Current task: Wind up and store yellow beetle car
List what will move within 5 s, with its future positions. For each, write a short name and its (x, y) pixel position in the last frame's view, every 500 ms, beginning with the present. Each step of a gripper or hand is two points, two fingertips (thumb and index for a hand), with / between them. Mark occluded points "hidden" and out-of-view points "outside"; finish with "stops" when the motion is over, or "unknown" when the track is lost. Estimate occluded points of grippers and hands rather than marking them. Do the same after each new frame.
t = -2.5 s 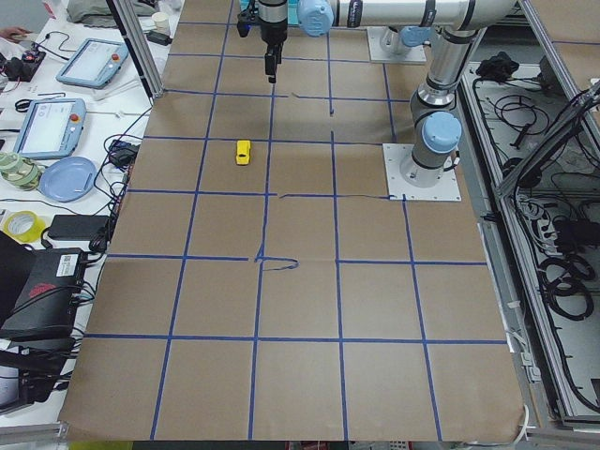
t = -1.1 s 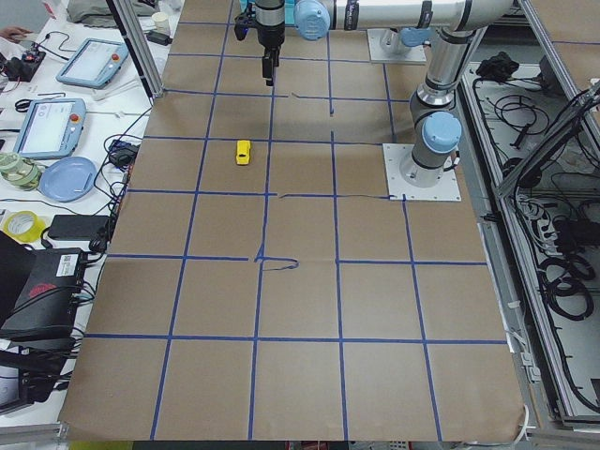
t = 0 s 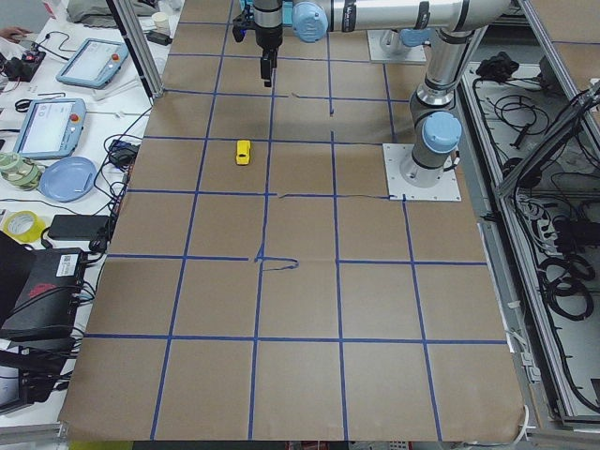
human hand: (20, 41)/(31, 33) (20, 41)/(31, 33) (20, 41)/(31, 33) (11, 19)/(23, 17) outside outside outside outside outside outside (19, 42)/(30, 35)
robot's left gripper: (269, 87)/(274, 69) (269, 87)/(274, 69) (268, 90)/(269, 71) (271, 92)/(258, 75) (277, 105)/(253, 96) (263, 123)/(238, 119) (252, 139)/(228, 136) (251, 147)/(227, 146) (254, 150)/(231, 150) (255, 153)/(233, 153) (249, 154)/(238, 154)

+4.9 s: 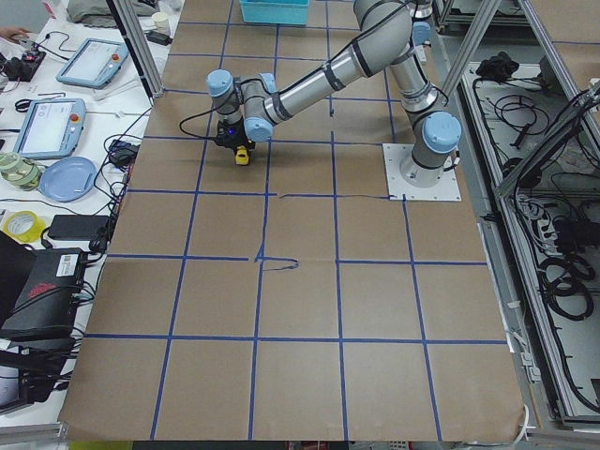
yellow beetle toy car: (242, 153) (239, 151) (241, 153) (241, 155) (242, 157) (242, 160) (242, 162) (242, 165) (242, 168) stops
robot's left gripper: (250, 155)/(238, 154) (246, 153)/(235, 152) (248, 155)/(236, 155) (248, 157)/(237, 156) (249, 160)/(237, 159) (249, 162)/(238, 162) (249, 164)/(237, 163) (249, 168)/(237, 168) (249, 170)/(238, 170) (249, 174)/(238, 174) (250, 176)/(238, 176)

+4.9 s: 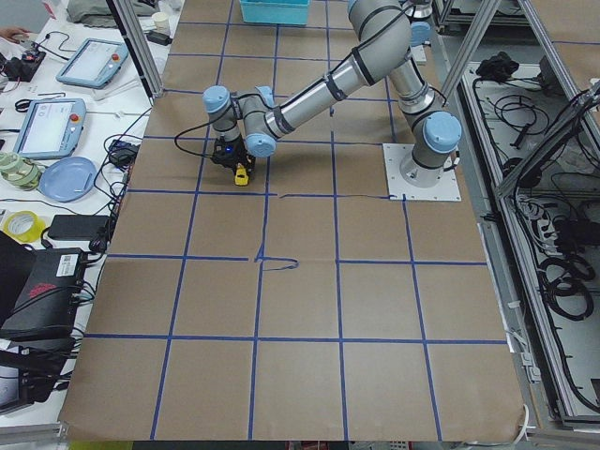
yellow beetle toy car: (242, 172) (242, 172) (245, 156) (251, 130) (255, 101) (260, 74) stops
robot's left gripper: (250, 176)/(238, 176) (250, 176)/(238, 176) (249, 159)/(225, 157) (249, 131)/(226, 123) (258, 103)/(241, 87) (266, 85)/(260, 66) (270, 81)/(269, 61) (272, 81)/(273, 61) (277, 81)/(279, 61) (282, 80)/(285, 61) (294, 88)/(297, 71)
robot's right gripper: outside outside outside outside outside outside outside (277, 2)/outside (269, 21)/(263, 7) (267, 37)/(253, 28) (264, 51)/(246, 45)

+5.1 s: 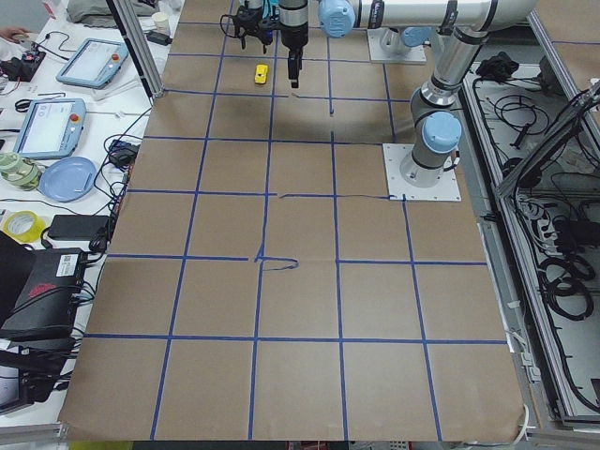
robot's right gripper: (264, 53)/(245, 48) (269, 67)/(249, 67) (271, 71)/(255, 73) (263, 64)/(253, 64) (258, 15)/(248, 14) outside outside (286, 5)/(277, 4) outside outside outside

